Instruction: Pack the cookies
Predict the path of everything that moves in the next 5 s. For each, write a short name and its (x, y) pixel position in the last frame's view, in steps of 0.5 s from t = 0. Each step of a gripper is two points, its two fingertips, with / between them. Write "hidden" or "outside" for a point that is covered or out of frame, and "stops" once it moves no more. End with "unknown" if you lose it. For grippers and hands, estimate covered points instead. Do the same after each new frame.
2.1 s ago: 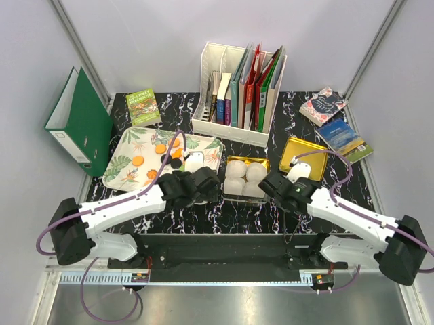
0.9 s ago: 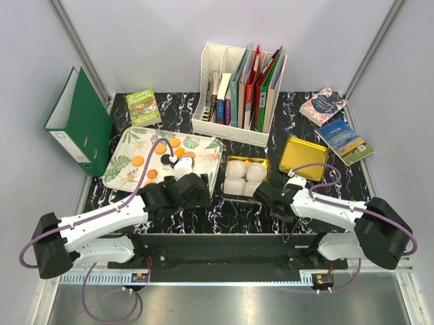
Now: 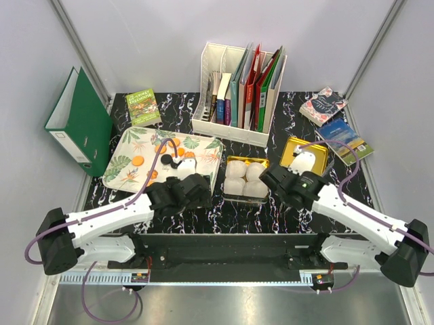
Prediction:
metal tongs: (309, 188) (299, 173) (293, 163) (292, 159) (288, 155) (248, 153) (202, 160) (192, 173) (194, 172) (199, 170) (199, 171)
robot's left gripper: (185, 198)/(209, 197) (185, 197)/(209, 197) (187, 196)/(210, 195) (186, 197)/(210, 197) (185, 197)/(209, 196) (153, 191)/(176, 182) (138, 198)/(161, 187) (137, 201)/(161, 190) (141, 200)/(164, 190) (170, 190)/(193, 182) (186, 184)/(206, 175)
robot's right gripper: (287, 187)/(287, 187) (294, 166)/(294, 166) (286, 163)/(286, 163) (286, 165)/(286, 165) (289, 152)/(289, 152) (233, 156)/(233, 156) (198, 164)/(198, 164) (188, 175)/(190, 175) (186, 169)/(202, 167) (222, 163)/(244, 162) (235, 167)/(258, 165)

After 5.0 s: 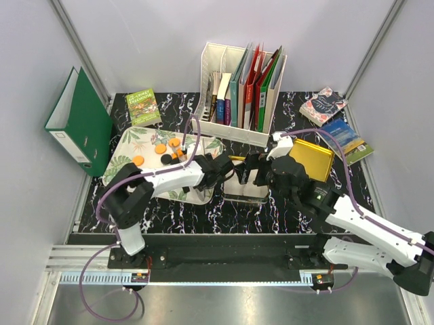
metal tongs: (199, 171) (199, 171) (199, 171) (197, 172) (194, 171) (184, 172) (175, 179) (174, 184) (175, 187) (176, 189) (174, 191)
robot's left gripper: (185, 184)/(205, 174) (186, 181)/(205, 171) (187, 180)/(203, 173) (188, 182)/(200, 177) (187, 182)/(200, 179) (177, 178)/(190, 176) (168, 178)/(177, 177) (162, 182)/(173, 181) (170, 192)/(181, 191) (172, 196)/(183, 194) (170, 200)/(181, 199)
robot's right gripper: (235, 167)/(258, 164) (235, 171)/(257, 168) (233, 173)/(256, 170) (233, 174)/(256, 171) (234, 175)/(256, 172) (235, 177)/(257, 175) (237, 180)/(259, 178) stops

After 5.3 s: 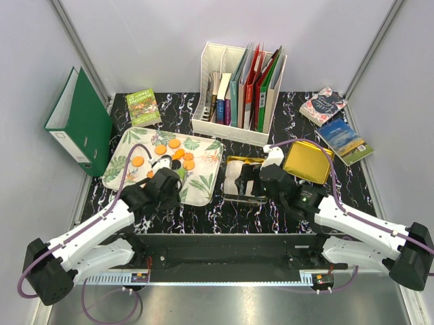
metal tongs: (174, 192) (179, 186) (184, 180) (210, 174) (223, 177) (223, 180) (222, 182) (214, 175) (195, 176) (181, 179) (183, 180)
green round cookie: (180, 173) (187, 167) (193, 160) (221, 154) (236, 158) (236, 162) (235, 164) (236, 169) stops
robot's left gripper: (172, 200)/(179, 199) (171, 194)/(178, 193) (176, 185)/(183, 185) (209, 175)/(216, 175) (221, 179)/(228, 180) (222, 180)/(229, 181) (218, 184)/(225, 185) (216, 183)/(227, 185) (180, 177)/(188, 177) (176, 184)/(189, 183) (178, 187)/(189, 186)
robot's right gripper: (236, 181)/(258, 179) (236, 181)/(258, 179) (240, 178)/(262, 176) (257, 170)/(280, 169) (258, 171)/(283, 170) (258, 171)/(282, 170) stops

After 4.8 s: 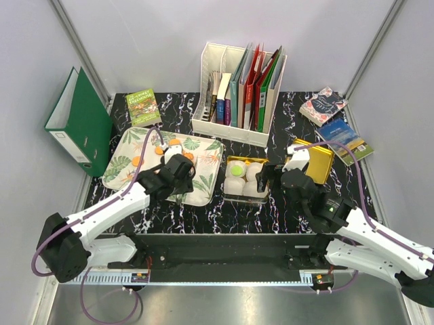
metal tongs: (183, 179) (183, 181) (183, 180) (179, 164) (185, 177) (186, 178) (186, 177) (185, 175) (187, 171) (201, 172) (227, 181)
orange round cookie: hidden hidden (190, 162) (190, 157) (190, 157) (190, 157) (190, 158) (190, 159) (193, 152) (210, 151) (239, 160)
orange flower-shaped cookie: (189, 156) (189, 156) (192, 155) (199, 152) stops
robot's left gripper: (178, 186)/(189, 184) (180, 189)/(190, 188) (183, 189)/(187, 188) (181, 175)/(186, 174) (179, 182)/(190, 181) (179, 184)/(190, 183) (179, 183)/(190, 182) (181, 181)/(189, 180) (180, 180)/(187, 180) (196, 174)/(203, 174) (221, 184)/(228, 185)
robot's right gripper: (257, 174)/(281, 173) (257, 175)/(281, 173) (257, 175)/(281, 173) (257, 175)/(281, 174) (257, 175)/(281, 174) (257, 175)/(281, 174) (257, 175)/(281, 174) (256, 176)/(280, 174) (256, 176)/(280, 174) (258, 174)/(283, 172) (267, 166)/(293, 165)

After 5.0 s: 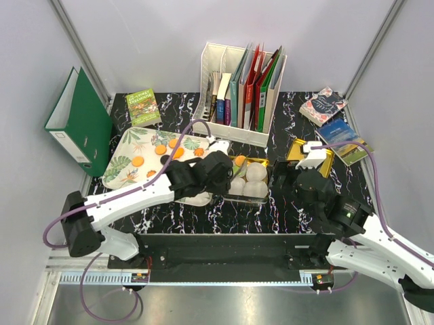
metal tongs: (228, 181) (238, 180) (242, 183) (231, 181) (172, 177) (172, 181) (174, 184) (174, 184) (173, 182) (197, 185) (223, 192)
orange round cookie: (240, 160) (252, 162) (256, 168) (256, 172) stops
black sandwich cookie: hidden (175, 165) (175, 165) (175, 165) hidden hidden hidden (177, 165) (179, 162) (206, 165) (236, 173)
robot's left gripper: (222, 184)/(229, 185) (235, 184)/(241, 185) (237, 187)/(246, 189) (223, 180)/(233, 182) (165, 184)/(177, 182) (166, 189)/(178, 187) (170, 192)/(181, 190) (171, 191)/(180, 190) (171, 187)/(178, 186) (185, 182)/(192, 181) (219, 197)/(226, 198)

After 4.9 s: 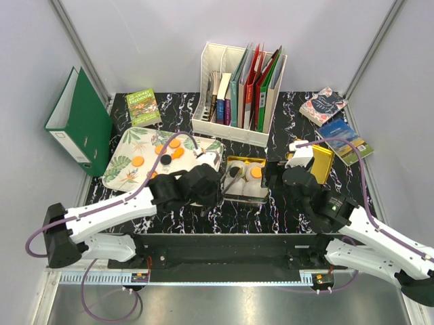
metal tongs: (221, 192) (230, 195) (238, 198) (230, 196) (182, 173) (164, 170) (164, 175) stops
black sandwich cookie: (235, 172) (245, 176) (254, 181) (257, 188) stops
robot's left gripper: (215, 196)/(222, 197) (229, 198)/(236, 199) (232, 202)/(240, 204) (230, 200)/(240, 203) (174, 177)/(184, 174) (159, 179)/(169, 175) (161, 185)/(171, 181) (161, 184)/(171, 180) stops

